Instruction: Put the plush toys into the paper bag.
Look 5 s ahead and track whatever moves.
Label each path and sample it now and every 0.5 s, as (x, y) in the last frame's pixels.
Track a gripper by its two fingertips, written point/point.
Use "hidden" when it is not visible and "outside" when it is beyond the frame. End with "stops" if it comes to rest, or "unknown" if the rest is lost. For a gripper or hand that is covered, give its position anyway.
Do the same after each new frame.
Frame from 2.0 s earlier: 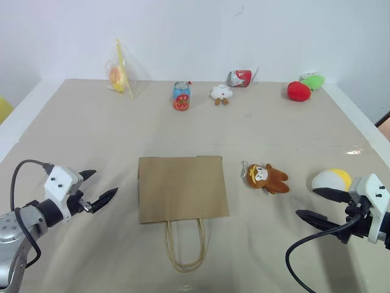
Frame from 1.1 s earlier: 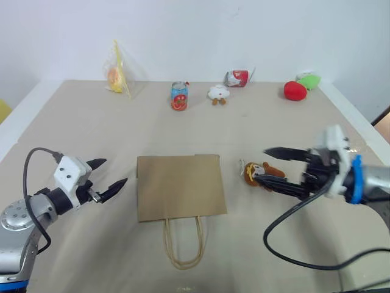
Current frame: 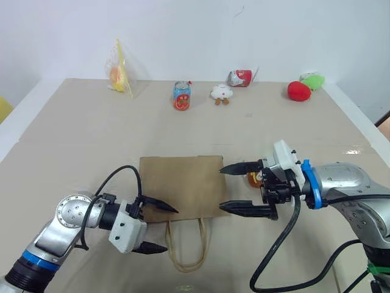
brown paper bag: (182, 190) (182, 190) (182, 190) (182, 190) (185, 175) (185, 153) (183, 151) (183, 149) (185, 150) (185, 151) (187, 152)
left gripper: (179, 212)/(168, 249) (186, 217)/(174, 253) (185, 210)/(172, 243) (189, 217)/(174, 247) (186, 206)/(183, 217) (182, 167)/(181, 170) (185, 159)/(184, 162) (185, 146)/(185, 150) (188, 137)/(189, 140) (189, 126)/(190, 129) (198, 118)/(199, 121)
right gripper: (219, 171)/(219, 206) (221, 172)/(219, 206) (221, 172)/(219, 206) (221, 169)/(218, 204) (218, 175)/(220, 211) (217, 170)/(219, 202) (215, 159)/(213, 177) (235, 163)/(232, 176) (198, 157)/(196, 162) (182, 159)/(180, 162) (182, 165)/(180, 170)

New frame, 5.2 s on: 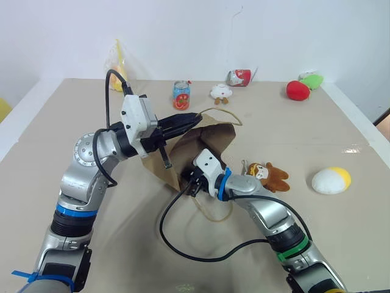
brown paper bag: (188, 153) (189, 154) (188, 156) (188, 158) (189, 157) (188, 158) (185, 157) (182, 154) (181, 153) (178, 156) (181, 154)
left gripper: (201, 114)/(202, 118) (200, 117)/(203, 123) (199, 120)/(203, 130) (200, 130)/(204, 143) (210, 161)/(208, 178) (218, 160)/(216, 171) (219, 129)/(219, 134) (214, 94)/(214, 98) (214, 96)/(215, 100) (203, 114)/(204, 118) (202, 132)/(203, 137)
right gripper: (182, 168)/(180, 173) (181, 168)/(180, 173) (181, 168)/(179, 173) (181, 168)/(179, 173) (182, 169)/(180, 174) (182, 169)/(180, 174) (182, 170)/(180, 175) (183, 170)/(181, 175) (183, 170)/(181, 175) (192, 166)/(188, 176) (241, 154)/(228, 176)

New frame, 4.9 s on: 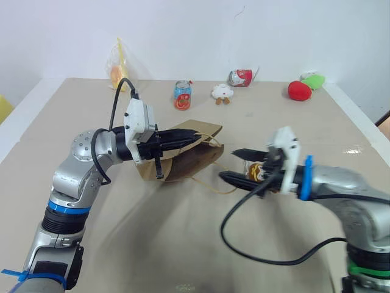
brown paper bag: (180, 152) (182, 160) (182, 160) (182, 157) (182, 154) (182, 153) (172, 151) (170, 153) (172, 154) (174, 157) (175, 158)
brown monkey plush toy: (267, 178) (267, 178) (265, 173) (256, 166) (218, 162) (187, 164) (170, 153) hidden (174, 158) (178, 164) (181, 167)
left gripper: (200, 132)/(201, 137) (210, 132)/(211, 137) (210, 120)/(211, 124) (208, 118)/(210, 122) (209, 115)/(210, 119) (213, 107)/(214, 111) (208, 107)/(210, 110) (200, 111)/(202, 114) (203, 118)/(204, 122) (209, 122)/(210, 125) (213, 124)/(215, 127)
right gripper: (232, 152)/(219, 175) (279, 162)/(263, 183) (272, 166)/(261, 182) (264, 164)/(257, 173) (221, 159)/(219, 172) (185, 161)/(184, 170) (169, 151)/(167, 158) (188, 139)/(176, 159) (251, 136)/(236, 160) (322, 151)/(300, 168) (348, 164)/(323, 178)

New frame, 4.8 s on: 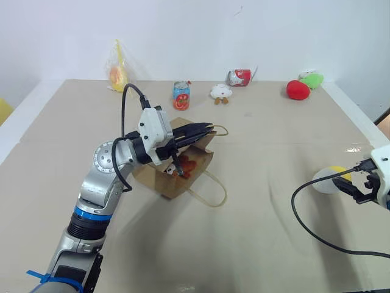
brown paper bag: (174, 159) (176, 158) (175, 159) (174, 157) (175, 155) (173, 154) (170, 149) (169, 151) (172, 154) stops
white and yellow egg plush toy: (331, 179) (333, 178) (330, 175) (270, 162) (211, 165) (182, 159) (169, 154) (175, 156) (179, 161) stops
left gripper: (213, 124)/(214, 128) (214, 123)/(216, 127) (214, 123)/(216, 127) (211, 119)/(213, 122) (206, 111)/(208, 114) (205, 108)/(207, 111) stops
right gripper: (356, 163)/(332, 179) (335, 165)/(310, 177) (331, 165)/(319, 176) (277, 158)/(267, 167) (216, 161)/(209, 171) (186, 155)/(179, 163) (172, 151)/(166, 159) (188, 146)/(176, 171) (217, 150)/(206, 172) (221, 170)/(210, 183) (218, 175)/(215, 180)

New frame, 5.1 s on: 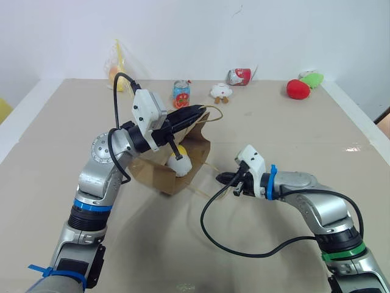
brown paper bag: (172, 154) (197, 145) (192, 153) stops
white and yellow egg plush toy: (179, 161) (196, 149) (191, 153) stops
left gripper: (205, 106)/(207, 109) (204, 86)/(206, 90) (188, 90)/(190, 93) (179, 92)/(195, 111) (170, 101)/(190, 129) (163, 118)/(181, 146) (158, 128)/(176, 156) (157, 132)/(175, 160) (159, 134)/(179, 159) (158, 138)/(178, 159) (168, 144)/(176, 154)
right gripper: (218, 176)/(216, 179) (228, 121)/(226, 125) (220, 131)/(218, 134) (227, 112)/(213, 125) (231, 129)/(219, 144) (226, 163)/(221, 171) (205, 172)/(204, 176) (186, 159)/(186, 163) (181, 155)/(180, 159) stops

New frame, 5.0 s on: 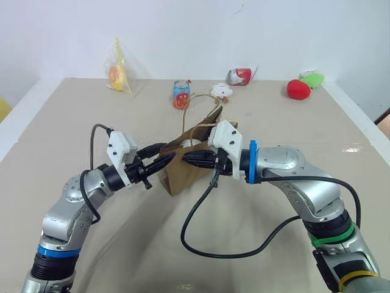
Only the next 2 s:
brown paper bag: (194, 152) (196, 155) (202, 173) (204, 180) (204, 181)
white and yellow egg plush toy: (192, 151) (191, 153) (198, 166) (199, 174) (194, 176)
left gripper: (168, 144)/(176, 154) (168, 147)/(169, 150) (174, 152)/(174, 156) (168, 140)/(172, 151) (151, 95)/(163, 126)
right gripper: (183, 155)/(182, 159) (202, 148)/(201, 151) (257, 133)/(255, 137) (280, 124)/(276, 130) (282, 117)/(273, 128)

